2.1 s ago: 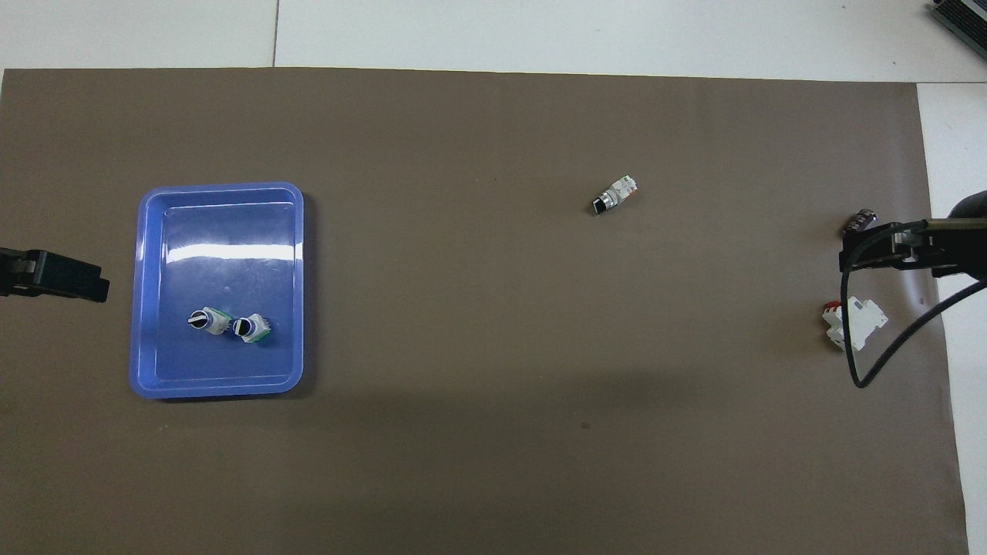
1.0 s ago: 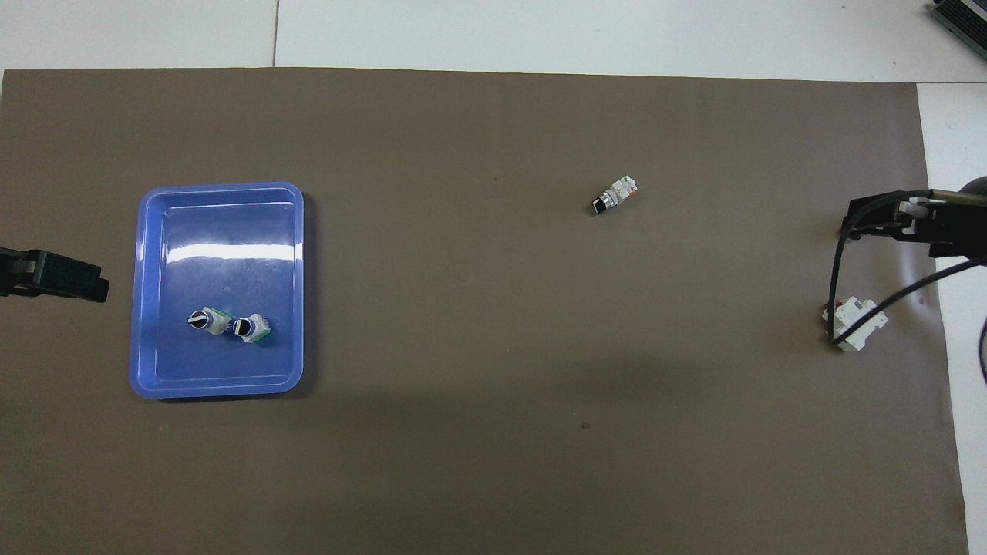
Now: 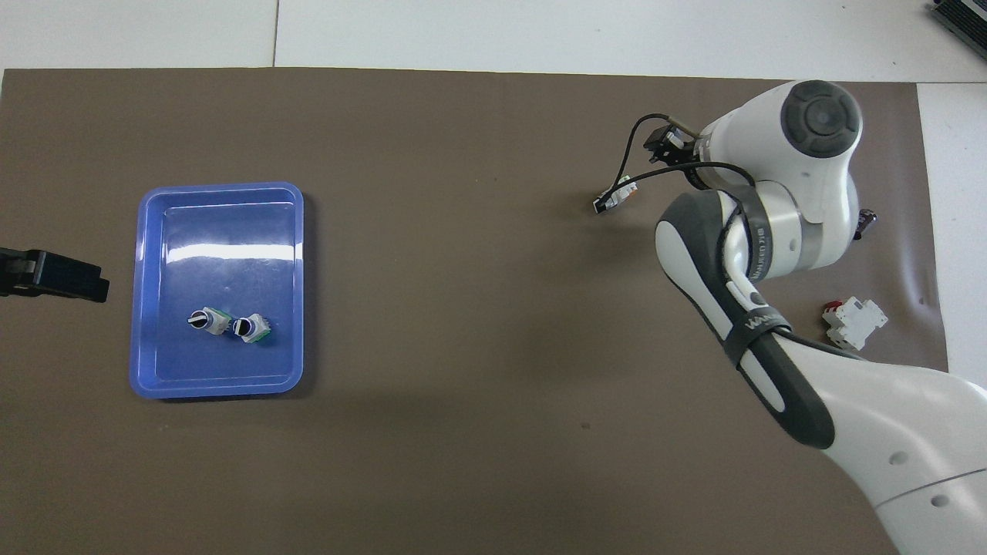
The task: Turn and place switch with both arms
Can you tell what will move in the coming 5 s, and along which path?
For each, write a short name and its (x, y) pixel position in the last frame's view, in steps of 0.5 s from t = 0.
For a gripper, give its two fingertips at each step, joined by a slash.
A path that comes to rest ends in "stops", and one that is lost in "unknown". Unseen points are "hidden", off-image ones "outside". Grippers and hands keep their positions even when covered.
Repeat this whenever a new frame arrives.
white rotary switch with black knob: (615, 194) (615, 194) (619, 192) (621, 190) (622, 190) (618, 184) (571, 177) (465, 193) (389, 202) (373, 196) (373, 196)
robot's left gripper: (100, 287)/(10, 282) (100, 287)/(10, 282) (100, 287)/(10, 282) (100, 287)/(10, 282) (100, 287)/(10, 282) (100, 287)/(10, 282) (100, 287)/(10, 282) (103, 318)/(13, 311) (163, 305)/(97, 318) (205, 191)/(177, 251) (197, 150)/(218, 222)
robot's right gripper: (660, 212)/(618, 178) (646, 219)/(610, 182) (649, 213)/(616, 173) (644, 194)/(619, 147) (642, 205)/(620, 159) (622, 190)/(617, 173) (584, 181)/(583, 161) (440, 224)/(439, 201) (381, 216)/(384, 192) stops

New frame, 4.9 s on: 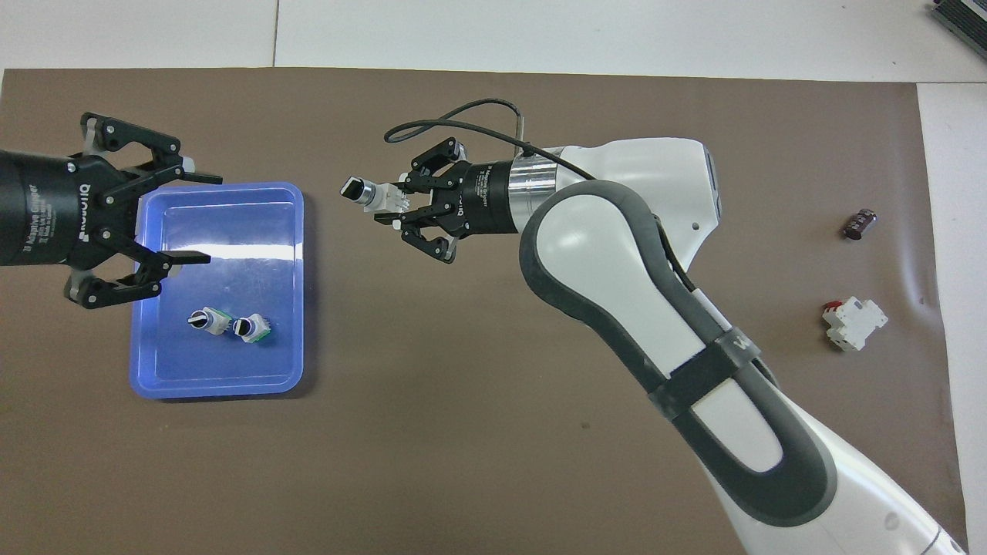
white rotary switch with black knob: (373, 196) (373, 196) (369, 199) (362, 205) (356, 206) (356, 207) (356, 207) (356, 207) (356, 207) (363, 207) (370, 210)
robot's left gripper: (201, 155)/(216, 229) (201, 127)/(243, 174) (271, 145)/(307, 178) (304, 167)/(329, 188) (310, 180)/(333, 199) (323, 196)/(335, 208) (328, 201)/(332, 206) (329, 199)/(337, 209) (329, 199)/(336, 207) (334, 199)/(337, 205) (341, 200)/(342, 208)

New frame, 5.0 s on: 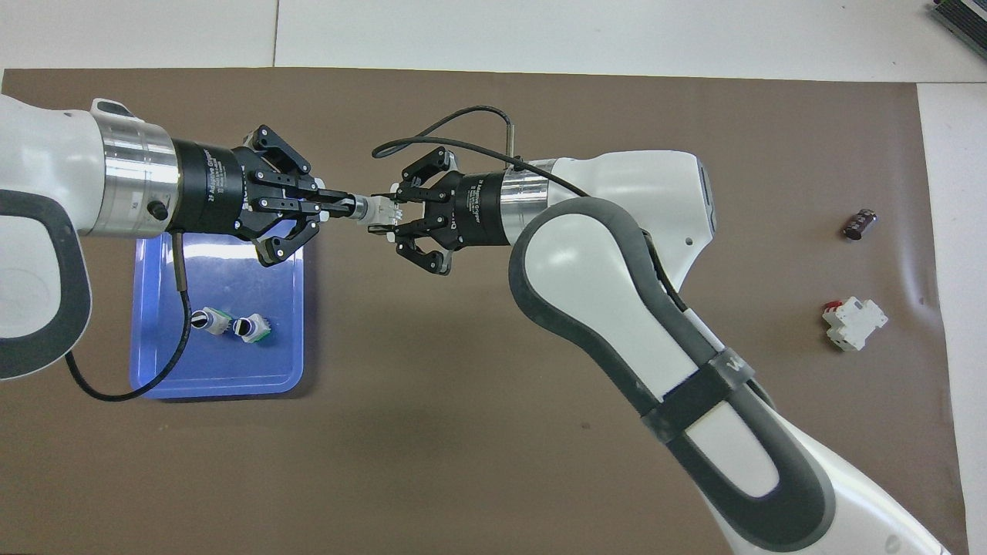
white rotary switch with black knob: (370, 210) (372, 213) (370, 226) (368, 236) (366, 240) (366, 241) (370, 257) (352, 285) (307, 279) (250, 264) (239, 284)
robot's left gripper: (341, 200)/(342, 208) (344, 204)/(343, 212) (346, 217)/(341, 224) (344, 229)/(338, 233) (342, 233)/(336, 236) (341, 233)/(336, 237) (352, 252)/(346, 256) (335, 276)/(328, 278) (282, 270)/(275, 271) (230, 262)/(224, 262) (231, 284)/(222, 283)
robot's right gripper: (373, 228)/(374, 202) (375, 232)/(376, 207) (374, 244)/(375, 219) (372, 254)/(372, 229) (370, 256)/(370, 231) (370, 257)/(371, 230) (380, 272)/(379, 198) (485, 255)/(474, 173) (649, 246)/(607, 191) (762, 221)/(697, 191) (924, 239)/(845, 218)

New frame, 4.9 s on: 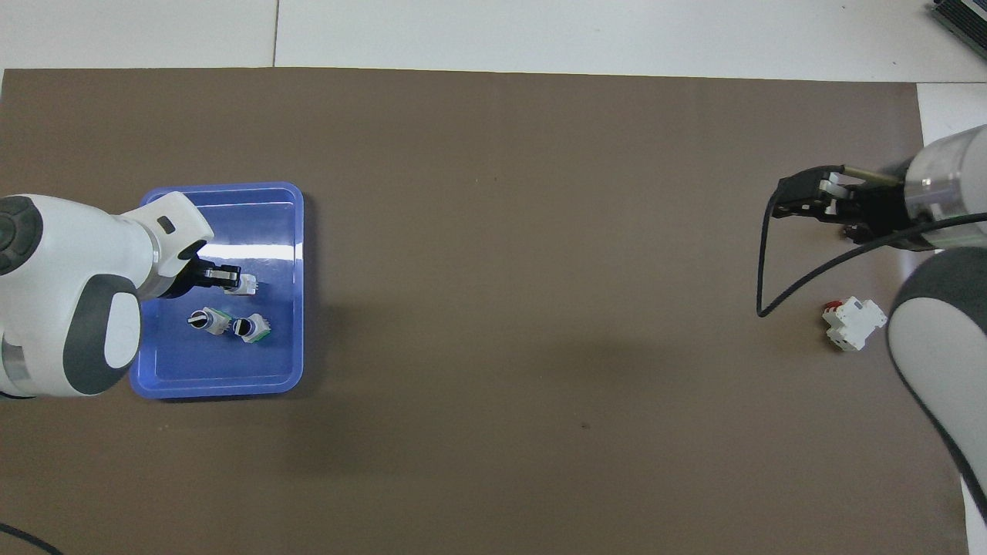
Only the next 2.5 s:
robot's left gripper: (229, 283)/(223, 282) (242, 281)/(195, 276) (193, 258)/(124, 251) (111, 245)/(26, 237) (83, 243)/outside (80, 255)/outside
robot's right gripper: (902, 237)/(824, 214) (947, 281)/(865, 261) (960, 292)/(873, 278) (964, 290)/(876, 280) (977, 289)/(886, 280) (976, 289)/(886, 280)

